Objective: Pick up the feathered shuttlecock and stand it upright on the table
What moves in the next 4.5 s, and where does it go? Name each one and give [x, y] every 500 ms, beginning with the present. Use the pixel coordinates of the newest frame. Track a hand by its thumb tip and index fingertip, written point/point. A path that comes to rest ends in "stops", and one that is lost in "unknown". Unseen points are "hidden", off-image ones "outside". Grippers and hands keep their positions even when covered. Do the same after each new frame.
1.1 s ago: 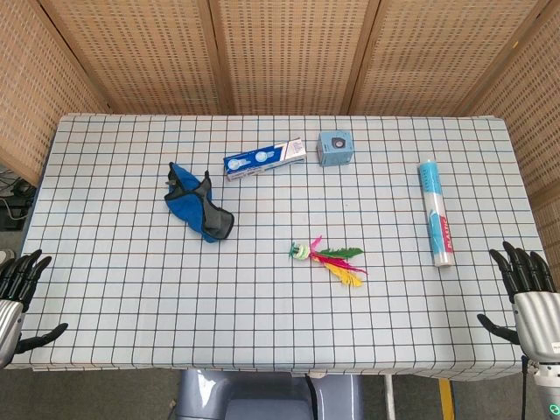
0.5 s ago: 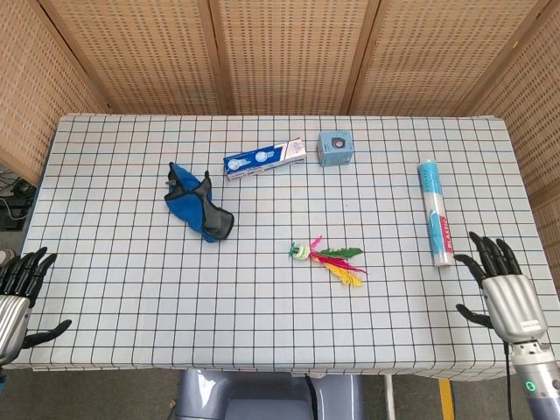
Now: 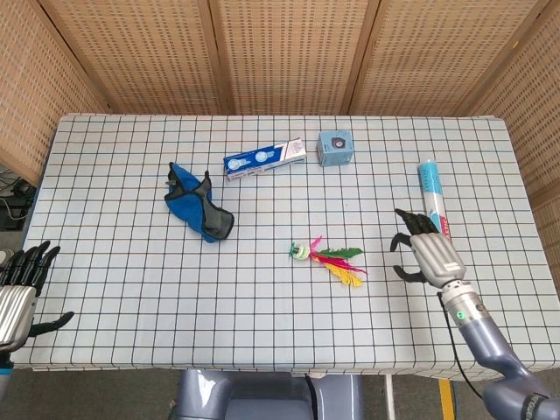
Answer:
colorful feathered shuttlecock: [329, 260] [329, 260] [329, 260] [329, 259] [331, 257] [382, 242] [367, 237] [362, 242] stops
left robot hand: [74, 313]/[59, 248] [74, 310]/[60, 244] [74, 310]/[59, 244] [74, 310]/[60, 244] [74, 311]/[60, 245] [74, 312]/[59, 246] [74, 312]/[59, 246] [73, 313]/[58, 247] [69, 314]/[53, 248] [66, 314]/[46, 248]
right robot hand: [394, 267]/[392, 250] [360, 270]/[358, 258] [354, 275]/[352, 265] [359, 269]/[358, 265] [360, 262]/[359, 258] [386, 230]/[385, 227] [388, 241]/[386, 236] [383, 258]/[376, 233] [409, 272]/[398, 214] [444, 280]/[443, 219]

